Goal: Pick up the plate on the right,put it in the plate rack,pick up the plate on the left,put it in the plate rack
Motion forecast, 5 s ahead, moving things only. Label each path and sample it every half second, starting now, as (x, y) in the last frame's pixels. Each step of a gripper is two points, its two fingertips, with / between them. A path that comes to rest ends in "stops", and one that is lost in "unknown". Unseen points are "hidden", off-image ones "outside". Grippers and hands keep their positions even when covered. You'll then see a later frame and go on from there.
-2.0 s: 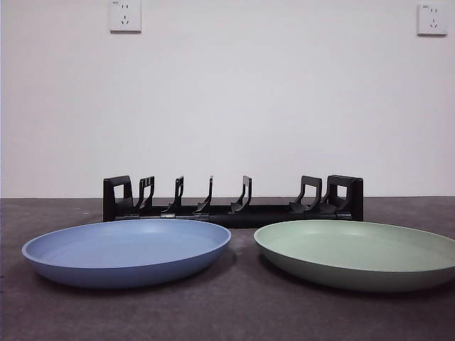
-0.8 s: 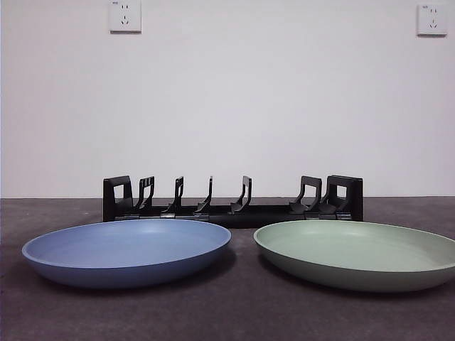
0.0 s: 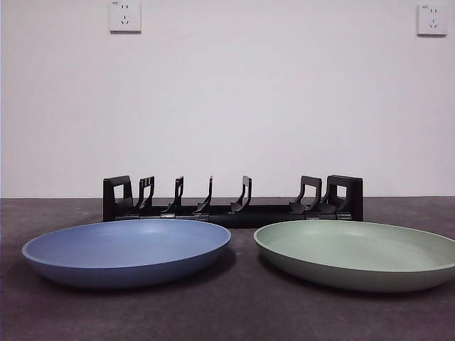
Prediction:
green plate: (360, 255) (360, 255) (360, 255) (359, 255) (355, 240) (342, 152) (306, 73) (274, 45) (276, 46) (272, 47) (241, 60)
left gripper: outside outside (96, 5)/(121, 0) (110, 27)/(135, 0) (123, 34)/(147, 2) (128, 37)/(156, 18) (166, 70)/(201, 19) (182, 90)/(212, 30) (201, 70)/(208, 47) (205, 69)/(209, 57) (192, 70)/(196, 60)
right gripper: outside (417, 150)/(454, 159) (409, 233)/(454, 239) (422, 251)/(449, 254) (423, 233)/(434, 236) (410, 140)/(420, 144) (382, 59)/(391, 64) (352, 41)/(363, 47) (351, 45)/(362, 52) (336, 58)/(353, 70) (320, 52)/(353, 72)

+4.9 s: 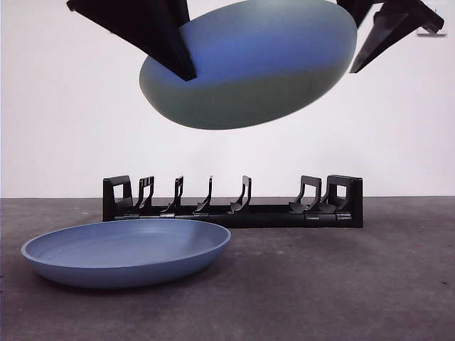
green plate: (248, 63) (212, 45) (179, 59) (169, 122) (168, 154) (169, 161) stops
left gripper: (191, 79)/(196, 68) (196, 33)/(199, 26) (189, 34)/(189, 30) (181, 105)/(177, 101) (180, 144)/(177, 140) (183, 157)/(183, 150) (162, 143)/(186, 145) (95, 24)/(115, 15) outside outside outside
right gripper: (320, 52)/(353, 72) outside outside outside outside outside outside outside (201, 156)/(253, 172) (184, 225)/(236, 229) (192, 227)/(227, 230)

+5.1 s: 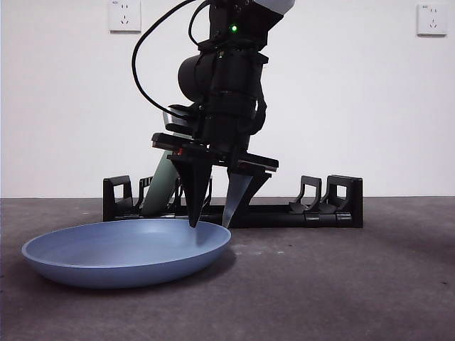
blue plate: (127, 253) (127, 253) (146, 233) (210, 91) (211, 64) (222, 76) (246, 32) (246, 73) (252, 106) (238, 142) (238, 154)
left gripper: outside outside outside (135, 93)/(168, 60) (171, 89)/(179, 61) (188, 85)/(192, 70) outside (267, 70)/(261, 65) (272, 87)/(267, 83) (260, 125)/(254, 121) (260, 140)/(255, 135)
right gripper: (193, 227)/(225, 230) (200, 249)/(232, 249) (230, 199)/(237, 199) (288, 77)/(298, 78) (291, 55)/(300, 58) (295, 49)/(312, 60) outside outside outside outside outside

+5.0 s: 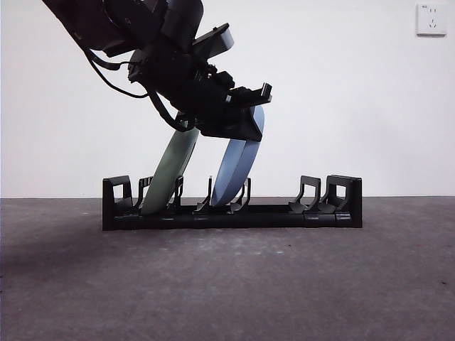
blue plate: (238, 154) (239, 161) (242, 166) stops
left gripper: (260, 139)/(255, 135) (260, 151)/(255, 146) (264, 160)/(260, 153) (237, 108)/(254, 104) outside outside outside outside outside outside outside

